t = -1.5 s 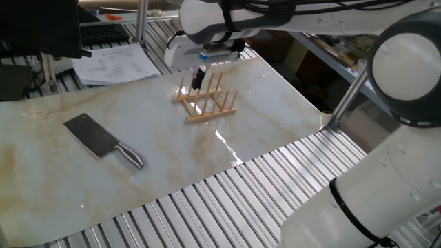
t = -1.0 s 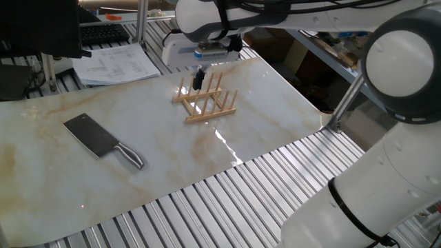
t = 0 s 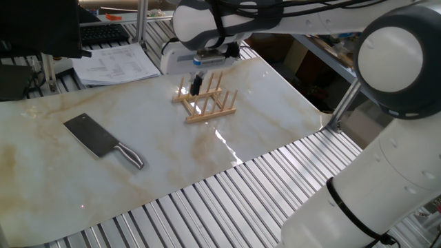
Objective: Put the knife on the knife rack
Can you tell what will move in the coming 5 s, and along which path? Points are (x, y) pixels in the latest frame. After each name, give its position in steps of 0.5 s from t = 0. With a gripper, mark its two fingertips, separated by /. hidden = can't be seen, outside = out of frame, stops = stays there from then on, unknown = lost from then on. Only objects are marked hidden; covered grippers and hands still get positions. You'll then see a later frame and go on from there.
robot gripper: (192, 95)/(196, 94) (191, 97)/(195, 96) (190, 98)/(194, 98) (190, 99)/(194, 98) (190, 100)/(194, 99) (189, 100)/(194, 99) (189, 100)/(193, 99) (189, 99)/(193, 99) (189, 99)/(193, 99) (184, 103)/(188, 102) (178, 107)/(182, 106)

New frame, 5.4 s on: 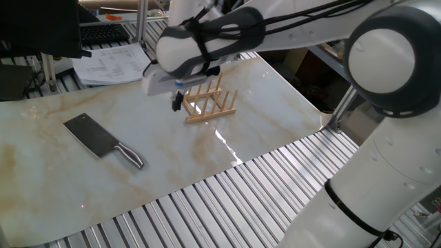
robot gripper: (174, 110)/(178, 110) (168, 118)/(172, 118) (164, 124)/(168, 123) (162, 126)/(167, 125) (155, 134)/(159, 134) (144, 142)/(148, 141) (136, 145)/(139, 144) (127, 146)/(132, 145) (126, 146)/(130, 145) (124, 145)/(128, 144) (118, 144)/(123, 142)

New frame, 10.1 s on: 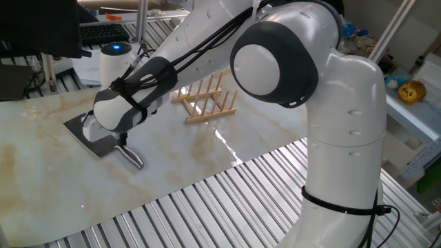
robot gripper: (121, 147)/(125, 145) (120, 147)/(125, 145) (114, 149)/(131, 141) (109, 152)/(136, 139) (109, 153)/(137, 139) (110, 155)/(138, 141) stops

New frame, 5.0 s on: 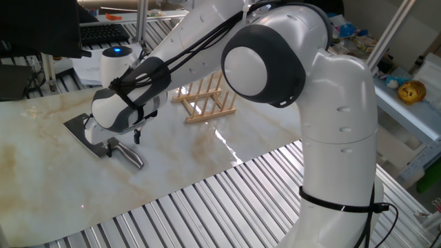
steel cleaver knife: (101, 140) (101, 140) (101, 140) (101, 140) (101, 140) (101, 140) (101, 139) (103, 137) (103, 137) (105, 134) (107, 132)
robot gripper: (110, 157)/(137, 144) (110, 157)/(137, 144) (110, 158)/(137, 145) (110, 157)/(136, 145) (111, 157)/(134, 145) (112, 156)/(133, 145) (113, 155)/(131, 146) (118, 153)/(127, 147) (118, 152)/(128, 147) (119, 150)/(129, 144) (120, 147)/(130, 142)

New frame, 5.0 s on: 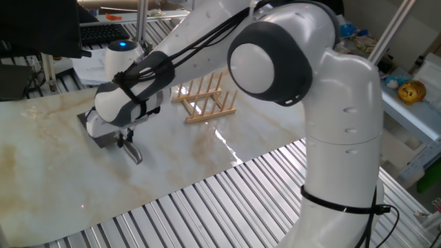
steel cleaver knife: (107, 132) (114, 124) (120, 116) (129, 108) (140, 101) (151, 95) (160, 91) (167, 88) (170, 90) stops
robot gripper: (120, 147)/(130, 142) (127, 139)/(136, 134) (133, 131)/(143, 126) (142, 123)/(152, 119) (154, 116)/(163, 111) (164, 109)/(174, 104) (172, 103)/(182, 98) (179, 100)/(189, 94) (183, 100)/(192, 94) stops

